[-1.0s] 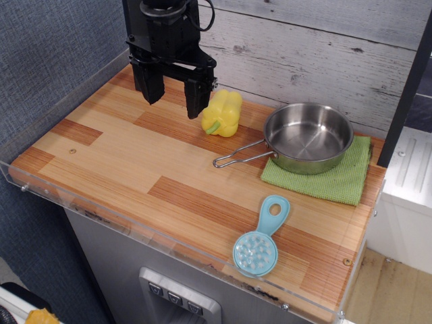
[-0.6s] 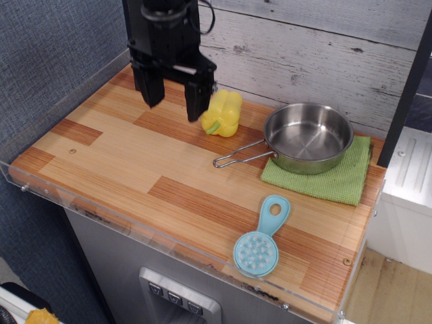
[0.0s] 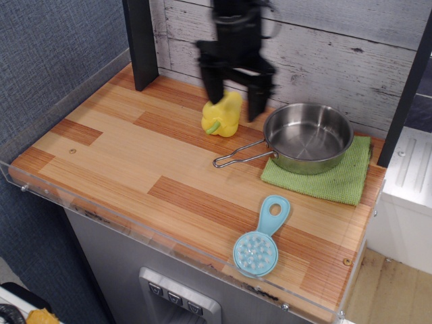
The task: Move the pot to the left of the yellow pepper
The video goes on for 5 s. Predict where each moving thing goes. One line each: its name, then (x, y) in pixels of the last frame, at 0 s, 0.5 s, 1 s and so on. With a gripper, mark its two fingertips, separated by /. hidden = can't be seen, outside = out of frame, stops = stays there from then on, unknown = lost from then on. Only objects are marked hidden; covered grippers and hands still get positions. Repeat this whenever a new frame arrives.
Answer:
silver pot with wire handle: (306, 139) (306, 139) (308, 140) (307, 139) (307, 139) (306, 139) (305, 138) (297, 136) (292, 136) (257, 97) (151, 72)
black robot gripper: (215, 103)/(253, 120) (282, 116)/(313, 137) (301, 130)/(330, 157) (298, 107)/(330, 134) (306, 111)/(340, 140) (307, 135)/(336, 163) (304, 152)/(328, 176) (310, 155)/(321, 168) (309, 155)/(316, 161) (280, 115)/(287, 121) (177, 86)/(184, 92)

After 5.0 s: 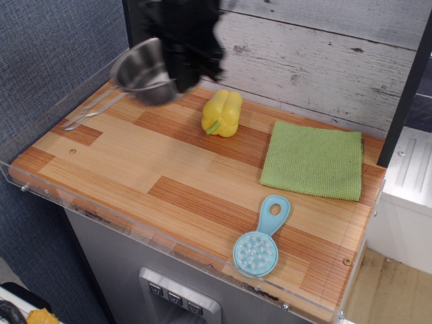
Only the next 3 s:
silver pot with wire handle: (151, 72) (115, 82) (127, 105) (126, 109) stops
black robot gripper: (177, 86)/(184, 92) (136, 95)/(142, 100) (142, 115)/(148, 120) (139, 119)/(145, 125) (138, 105)/(157, 125) (161, 90)/(195, 114) (178, 117)/(222, 138)

